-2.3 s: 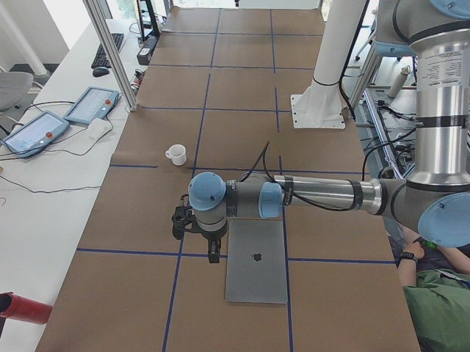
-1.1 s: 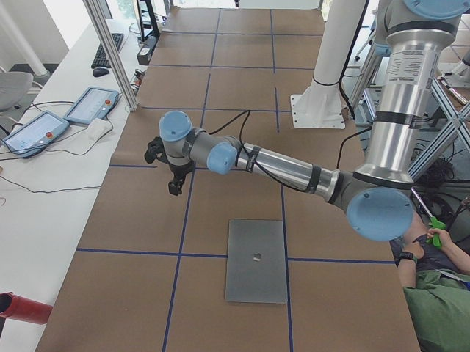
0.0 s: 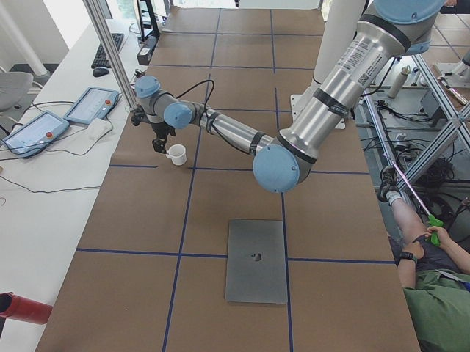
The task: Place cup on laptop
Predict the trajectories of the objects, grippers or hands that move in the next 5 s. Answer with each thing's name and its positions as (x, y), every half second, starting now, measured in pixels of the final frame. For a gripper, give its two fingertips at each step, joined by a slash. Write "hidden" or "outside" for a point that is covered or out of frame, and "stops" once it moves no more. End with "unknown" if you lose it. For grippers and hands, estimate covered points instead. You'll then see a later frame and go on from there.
white cup: (177, 155) (177, 155) (177, 155) (177, 155) (177, 155) (177, 155) (175, 152) (174, 150) (174, 149) (186, 162) (203, 180)
robot gripper: (159, 153)/(164, 151) (160, 154)/(165, 152) (162, 155)/(166, 153) (163, 157)/(167, 154) (164, 160)/(168, 157) (165, 162)/(168, 159) (163, 159)/(166, 156) (161, 155)/(164, 154) (160, 154)/(163, 152) (172, 168)/(174, 166) (188, 187)/(190, 184)

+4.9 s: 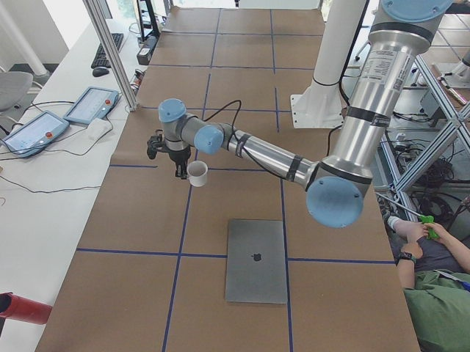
white cup: (197, 173) (232, 212) (254, 239) (255, 244) (255, 250) stops
robot gripper: (182, 179)/(184, 177) (217, 221)/(218, 218) (239, 250)/(240, 247) (241, 257)/(242, 254) (243, 263)/(243, 261) (244, 268)/(244, 264) (243, 267)/(243, 264) (241, 267)/(242, 263) (239, 260)/(241, 255) (235, 250)/(237, 246) (226, 247)/(228, 242)

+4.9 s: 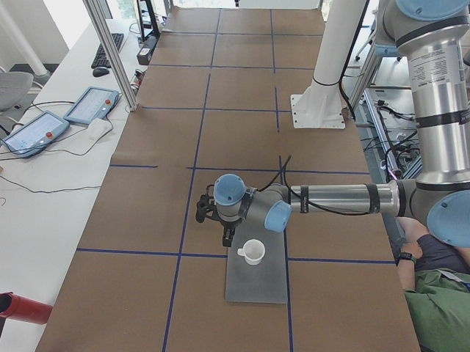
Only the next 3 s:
robot gripper: (226, 246)/(228, 242) (224, 249)/(226, 244) (223, 253)/(223, 247) (224, 263)/(225, 257) (225, 271)/(226, 265) stops

